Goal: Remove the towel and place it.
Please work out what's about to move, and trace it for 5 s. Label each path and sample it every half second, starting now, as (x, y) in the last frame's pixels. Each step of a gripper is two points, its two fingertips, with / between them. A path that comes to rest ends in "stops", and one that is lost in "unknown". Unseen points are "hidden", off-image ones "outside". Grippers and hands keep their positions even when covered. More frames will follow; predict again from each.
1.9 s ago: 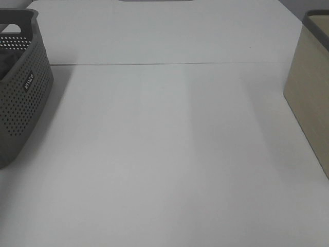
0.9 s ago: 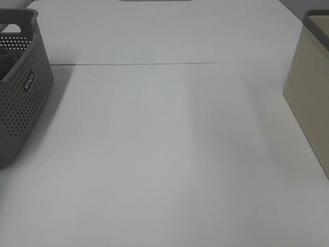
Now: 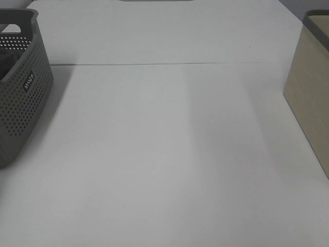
dark gray towel: (7, 61) (7, 61) (7, 61) (8, 56) (8, 50) (15, 47) (48, 49) (91, 59) (108, 58) (110, 52) (112, 51)
right gripper: outside outside outside outside outside outside outside outside (287, 111)/(287, 103) (219, 104)/(222, 97) (169, 71)/(177, 62)

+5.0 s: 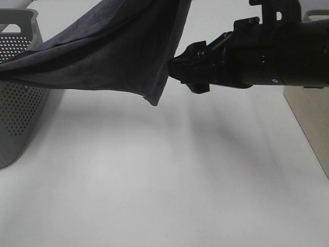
dark gray towel: (112, 51) (112, 51) (113, 50) (113, 50) (117, 56) (131, 73) (163, 63) (181, 56) (186, 54) (192, 52) (187, 50)
right gripper: (169, 71)/(177, 62) (144, 71)/(159, 55) (138, 90)/(146, 83) (138, 82)/(141, 78) (150, 96)/(151, 91) (170, 129)/(169, 124) (228, 93)/(225, 88) outside outside outside outside

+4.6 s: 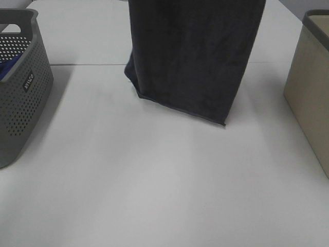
dark gray towel: (193, 51) (186, 49) (179, 47) (166, 40) (158, 34) (163, 34) (164, 36) (162, 37) (159, 38) (157, 38) (156, 38)

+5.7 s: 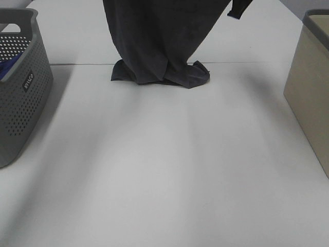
dark gray towel: (162, 37) (158, 38) (157, 40) (161, 40) (163, 40) (163, 42) (162, 43) (155, 39) (149, 34) (167, 41) (171, 46)
right gripper: (235, 17)/(230, 15) (193, 17)/(191, 13) outside outside outside outside outside outside outside outside outside

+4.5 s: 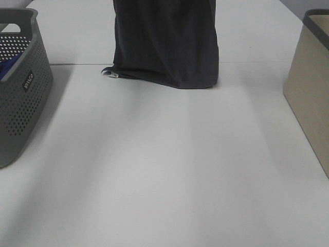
dark gray towel: (167, 40) (171, 46) (174, 52) (162, 77) (161, 133) (165, 157) (169, 167) (173, 176) stops
left gripper: outside outside outside (53, 57)/(59, 52) (34, 144)/(40, 138) outside outside outside outside outside (88, 174)/(125, 190)
right gripper: outside outside outside (301, 52)/(298, 46) (309, 137)/(306, 131) outside outside outside outside outside (285, 164)/(321, 168)

